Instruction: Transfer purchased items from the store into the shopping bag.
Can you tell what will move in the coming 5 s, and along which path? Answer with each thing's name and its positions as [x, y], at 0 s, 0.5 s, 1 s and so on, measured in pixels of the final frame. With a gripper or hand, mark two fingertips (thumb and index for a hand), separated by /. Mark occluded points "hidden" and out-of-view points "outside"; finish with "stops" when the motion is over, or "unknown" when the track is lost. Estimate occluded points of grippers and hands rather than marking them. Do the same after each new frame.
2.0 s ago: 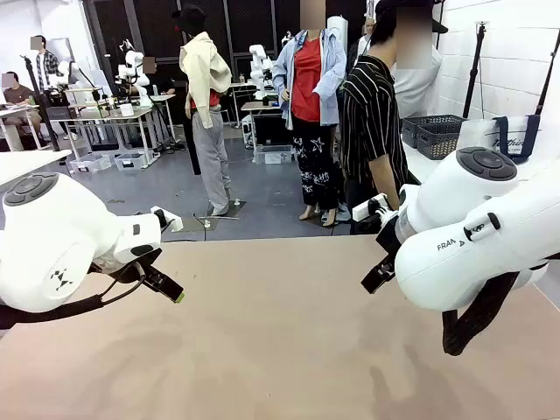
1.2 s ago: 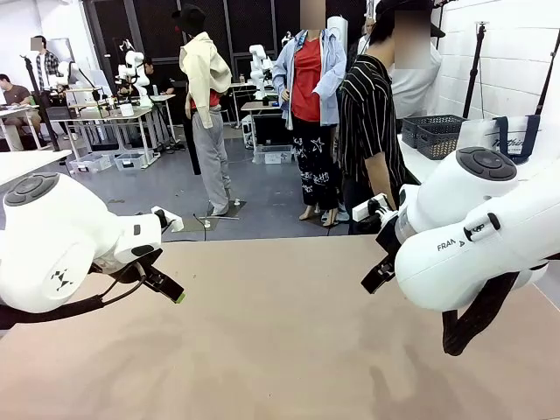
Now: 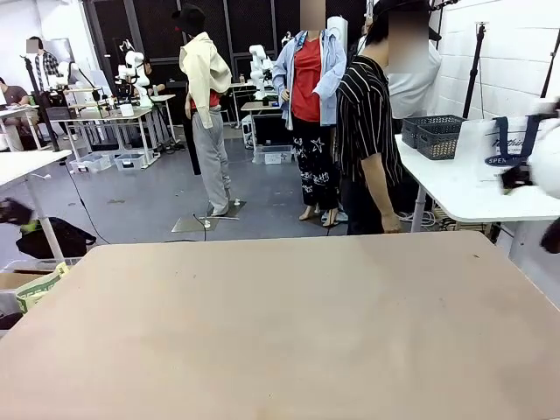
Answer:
white shopping bag with navy handles: [507, 149] [507, 149] [507, 149] [507, 148] [507, 147] [501, 147] [462, 139] [430, 129] [394, 138] [339, 152] [291, 168]
hand on the left: [400, 237]/[395, 247] [400, 237]/[394, 246] [399, 225]/[390, 234] [415, 195]/[408, 202] [456, 164]/[465, 168] [458, 156]/[468, 161] [419, 151]/[429, 156] [389, 146]/[400, 150] [352, 154]/[363, 158] [310, 163]/[316, 170] [285, 178]/[282, 190]
hand on the right: outside outside outside outside outside outside outside [382, 201]/[385, 207] [364, 207]/[367, 214] [356, 222]/[360, 229] [358, 237]/[363, 246]
robot's left gripper: [37, 227]/outside outside stops
robot's right gripper: [544, 186]/[498, 189] outside/[556, 219] stops

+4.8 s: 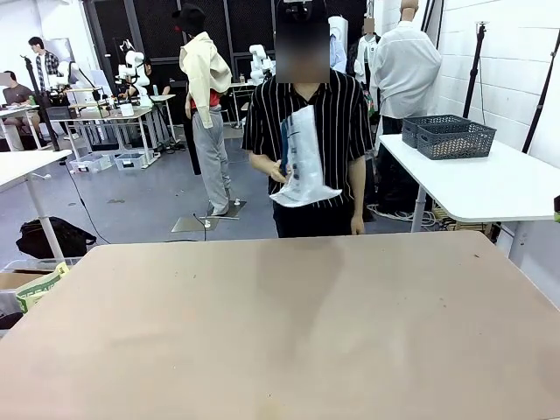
white shopping bag with navy handles: [303, 162] [273, 178] [269, 274] stops
hand on the left: [288, 169]/[286, 181] [281, 192]/[277, 202] [277, 218]/[268, 229] [275, 217]/[266, 230] [264, 234]/[257, 243] [260, 239]/[255, 247] [260, 239]/[255, 247] [277, 239]/[271, 248] [321, 231]/[315, 241] [369, 190]/[368, 197] [417, 150]/[422, 154]
hand on the right: [353, 235]/[359, 243] [365, 241]/[369, 249] [360, 244]/[364, 252] [354, 244]/[358, 252] [348, 244]/[352, 252] [349, 244]/[354, 252] [351, 240]/[357, 247] [353, 230]/[359, 236] [355, 216]/[359, 222] outside outside
robot's left gripper: outside outside outside outside outside [67, 209]/[26, 214] [71, 207]/[30, 212] [153, 176]/[120, 182] [174, 170]/[144, 177] [215, 160]/[186, 170] [252, 173]/[224, 182]
robot's right gripper: outside/[558, 218] outside/[558, 218] outside/[558, 218] outside/[558, 218] outside/[550, 213] [507, 184]/[467, 174] [500, 180]/[461, 172] [418, 191]/[379, 185] [398, 189]/[360, 182] [350, 202]/[311, 197] [316, 216]/[277, 209]

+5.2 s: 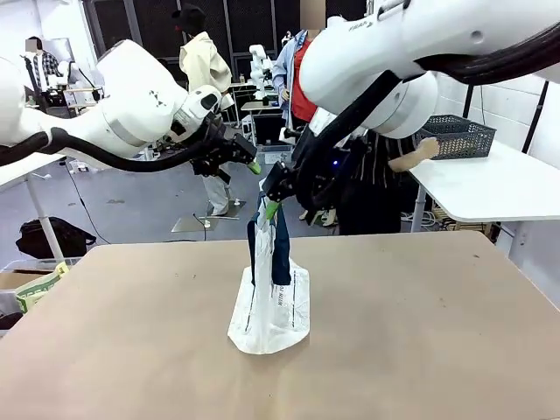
white shopping bag with navy handles: [269, 274] [269, 274] [268, 276] [268, 274] [269, 274] [268, 274] [267, 273] [251, 264] [235, 254] [225, 255] [224, 267]
dark gray plastic basket: [456, 140] [456, 140] [456, 140] [454, 141] [450, 144] [444, 146] [440, 146] [433, 148] [426, 150] [412, 158] [385, 173]
hand on the left: [431, 139]/[437, 144] [446, 129]/[454, 130] [452, 131]/[470, 142] [448, 133]/[468, 140] [445, 135]/[462, 143] [442, 137]/[454, 149] [438, 134]/[448, 152] [421, 140]/[434, 153] [404, 146]/[420, 154] [378, 153]/[397, 160] [341, 167]/[358, 176]
robot's left gripper: [259, 173]/[232, 182] [268, 188]/[241, 196] [270, 195]/[242, 202] [268, 195]/[240, 202] [268, 197]/[240, 204] [267, 199]/[241, 205] [262, 203]/[249, 206] [253, 205]/[252, 205] [203, 204]/[202, 204] [157, 211]/[156, 211] [171, 226]/[170, 226]
robot's right gripper: [306, 224]/[268, 217] [297, 234]/[258, 227] [298, 236]/[260, 230] [302, 231]/[270, 225] [298, 233]/[271, 227] [289, 242]/[268, 240] [278, 240]/[277, 240] [282, 239]/[281, 239] [293, 231]/[292, 231] [294, 235]/[293, 235] [278, 241]/[277, 240]

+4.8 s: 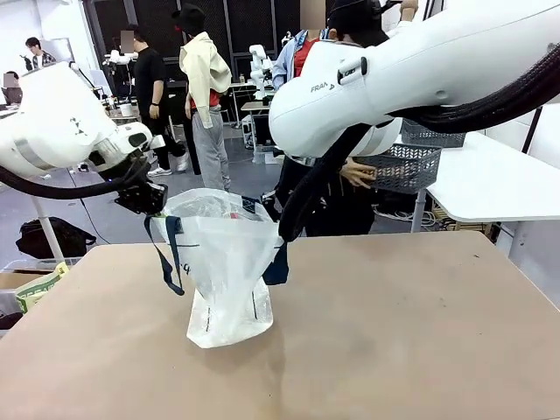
dark gray plastic basket: [398, 167] [365, 182] [360, 199] [357, 219] [356, 242] [356, 258] stops
brown notebook: hidden [356, 188] [347, 203] [342, 221] [340, 242] [339, 257] stops
white marker with blue cap: hidden hidden hidden [353, 234] [353, 262] [353, 280] stops
hand on the left: [354, 159]/[376, 168] [322, 178]/[331, 188] [317, 188]/[321, 202] [311, 204]/[314, 221] [305, 225]/[308, 246] [302, 237]/[304, 260] [302, 240]/[305, 265] [302, 240]/[305, 265] [308, 242]/[312, 265] [324, 248]/[330, 265] [338, 250]/[345, 260]
hand on the right: outside outside outside [384, 176]/[392, 196] [383, 191]/[391, 209] [383, 205]/[390, 221] stops
robot's right gripper: [285, 239]/[284, 238] [274, 246]/[273, 246] stops

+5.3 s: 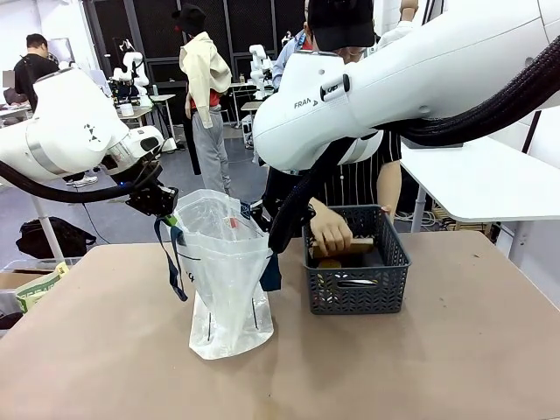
brown notebook: [341, 248] [337, 199] [265, 128] [224, 187] [222, 248] [208, 269] [204, 271] stops
white marker with blue cap: [353, 282] [353, 282] [353, 282] [353, 282] [353, 282] [353, 282] [353, 282] [357, 271] [361, 258] stops
hand on the left: [340, 243]/[349, 246] [318, 166]/[329, 166] [263, 94]/[264, 84] [227, 153]/[218, 163] [207, 176]/[203, 184] [277, 181]/[278, 191] [339, 253]/[346, 260] [353, 265]/[361, 272] [356, 258]/[364, 266] [363, 264]/[372, 269] [367, 267]/[375, 271]

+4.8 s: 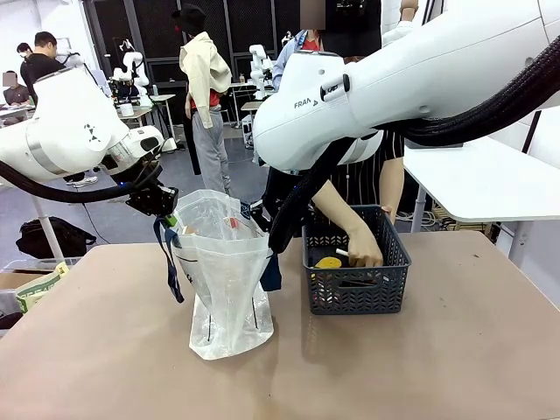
white marker with blue cap: [362, 260] [363, 255] [335, 197] [283, 204] [231, 211] hidden hidden hidden hidden hidden hidden
yellow pencil: [362, 280] [365, 261] [338, 200] [286, 212] [234, 223] hidden hidden hidden hidden hidden hidden
black-handled scissors: [348, 262] [338, 260] [332, 257] [332, 257] [332, 257] [332, 257] [332, 257] [332, 257] [365, 243] [363, 256] [349, 263]
hand on the left: [369, 273]/[378, 276] [364, 257]/[369, 265] [339, 201]/[343, 215] [292, 212]/[284, 219] [244, 223]/[224, 223] [229, 185]/[215, 182] [336, 227]/[343, 234] [337, 253]/[349, 256] [355, 245]/[362, 252] [362, 271]/[371, 280] [360, 281]/[369, 288]

